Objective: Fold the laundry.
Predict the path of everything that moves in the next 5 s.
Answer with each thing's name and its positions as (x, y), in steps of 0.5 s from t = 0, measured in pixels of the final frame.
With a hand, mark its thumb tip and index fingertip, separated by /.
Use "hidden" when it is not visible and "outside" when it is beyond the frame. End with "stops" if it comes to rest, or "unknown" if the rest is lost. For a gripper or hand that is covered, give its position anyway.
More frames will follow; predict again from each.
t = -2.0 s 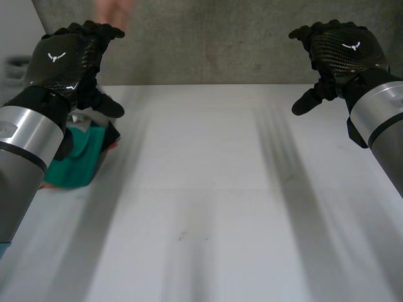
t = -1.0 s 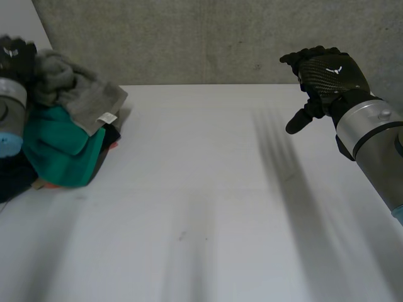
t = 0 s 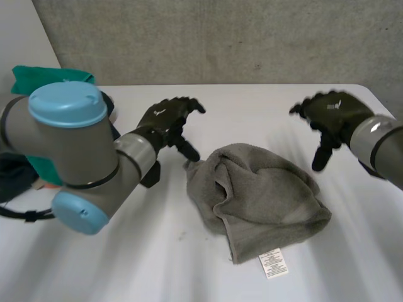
gray towel: (255, 198) (252, 193) (240, 185) (230, 181) (228, 180) (227, 177) (242, 161) (236, 181) (234, 177) (225, 172) (239, 154)
left robot hand: (196, 158)/(203, 111) (198, 160)/(203, 137) (182, 156)/(189, 137) (169, 142)/(182, 101) (163, 215)/(180, 168) (159, 237)/(175, 201) (107, 129)/(118, 101) (129, 148)/(139, 126) (128, 128)/(137, 107) (124, 133)/(132, 113) (100, 106)/(106, 87)
right robot hand: (317, 168)/(291, 112) (286, 188)/(270, 155) (291, 160)/(277, 140) (307, 147)/(289, 102) (292, 185)/(280, 143) (293, 183)/(284, 159) (378, 124)/(346, 89) (353, 174)/(331, 131) (332, 242)/(302, 198) (346, 206)/(324, 179) outside

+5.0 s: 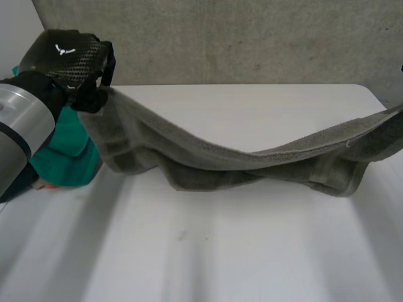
gray towel: (239, 154) (249, 85) (242, 85) (242, 161) (236, 173) (240, 163) (255, 167) (276, 174) (224, 176) (236, 176) (227, 178)
left robot hand: (100, 106)/(106, 87) (110, 16)/(120, 6) (112, 74)/(118, 60) (109, 183)/(124, 163) (119, 174)/(131, 155) (130, 147)/(141, 120) (138, 158)/(154, 116) (137, 165)/(156, 111) (133, 164)/(150, 104) (139, 165)/(157, 105) (153, 177)/(169, 120)
right robot hand: outside outside (375, 64)/(364, 47) (389, 169)/(368, 145) (358, 162)/(342, 140) (352, 141)/(341, 119) (381, 158)/(370, 135) (399, 143)/(385, 121) (181, 134)/(167, 162) (301, 187)/(283, 167) (283, 188)/(265, 158)

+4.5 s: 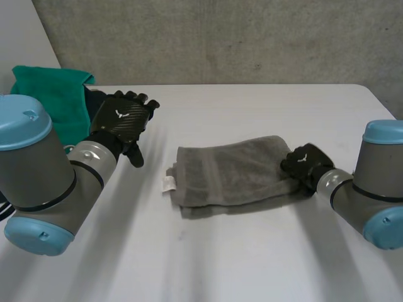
gray towel: (236, 176) (227, 178) (218, 180) (209, 182) (211, 182) (238, 172) (344, 129) (377, 130) (384, 130) stops
green towel: (54, 125) (54, 125) (54, 125) (54, 125) (54, 125) (54, 125) (54, 125) (54, 125) (54, 125) (55, 125) (151, 123)
left robot hand: (139, 165)/(157, 105) (153, 177)/(169, 120) (166, 188)/(180, 136) (179, 200)/(191, 151) (212, 188)/(246, 129) (238, 175)/(291, 108) (240, 165)/(296, 95) (247, 169)/(308, 97) (174, 144)/(210, 84) (80, 112)/(85, 66) (198, 85)/(201, 63)
right robot hand: (301, 187)/(283, 167) (283, 188)/(265, 158) (265, 188)/(246, 149) (247, 188)/(228, 140) (239, 190)/(229, 154) (258, 178)/(255, 153) (356, 126)/(355, 104) outside outside (324, 189)/(293, 138) (332, 178)/(304, 124)

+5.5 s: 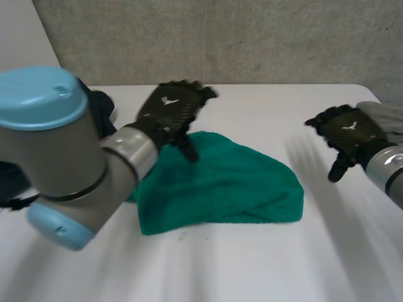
green towel: (210, 184) (210, 184) (214, 178) (231, 175) (247, 173) (249, 173) (249, 178) (252, 184) (254, 189) (258, 135) (242, 105)
left robot hand: (195, 159)/(216, 96) (142, 191)/(174, 150) (151, 150)/(173, 119) (158, 155)/(176, 123) (164, 169)/(180, 133) (169, 175)/(186, 136) (175, 184)/(195, 142) (176, 176)/(190, 147) (176, 167)/(185, 151) (165, 91)/(175, 76) (140, 77)/(150, 57)
right robot hand: (332, 179)/(307, 123) (280, 219)/(251, 168) (292, 153)/(273, 121) (298, 154)/(279, 113) (296, 175)/(277, 127) (273, 190)/(261, 166) (261, 143)/(245, 118) (268, 149)/(251, 123) (274, 155)/(256, 127) (310, 96)/(295, 70) (305, 84)/(287, 63)

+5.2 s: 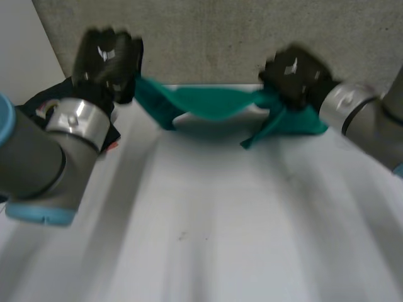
green towel: (230, 110) (220, 126) (224, 120) (220, 120) (220, 110) (236, 49) (233, 95) (230, 143) stops
left robot hand: (128, 99)/(137, 79) (131, 83)/(142, 53) (142, 63)/(154, 28) (140, 63)/(153, 28) (87, 64)/(96, 41) outside (118, 141)/(127, 120) (115, 138)/(125, 114) (114, 134)/(124, 108) stops
right robot hand: (286, 104)/(264, 85) (278, 157)/(266, 110) (275, 206)/(270, 162) (264, 175)/(262, 154) (364, 98)/(334, 68) outside (296, 165)/(271, 149) (312, 175)/(293, 147) (328, 184)/(313, 156) (330, 183)/(316, 160) (330, 174)/(318, 153)

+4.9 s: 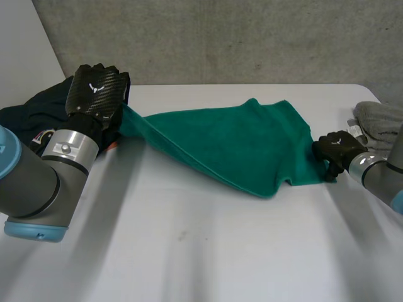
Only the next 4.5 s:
green towel: (233, 145) (233, 145) (233, 145) (233, 144) (233, 140) (238, 156) (244, 185) (244, 174) (244, 172) (281, 176)
left robot hand: (115, 133)/(125, 107) (111, 130)/(122, 104) (114, 130)/(124, 105) (114, 131)/(124, 105) (110, 128)/(120, 104) (94, 156)/(106, 135) (96, 190)/(111, 163) (130, 151)/(146, 107) (133, 167)/(149, 113) (130, 166)/(147, 110)
right robot hand: (329, 179)/(316, 157) (336, 155)/(325, 137) (321, 186)/(307, 158) (319, 179)/(308, 156) (334, 156)/(325, 140) (370, 159)/(357, 142) (384, 181)/(364, 154) (359, 134)/(344, 91) (371, 197)/(350, 160) outside

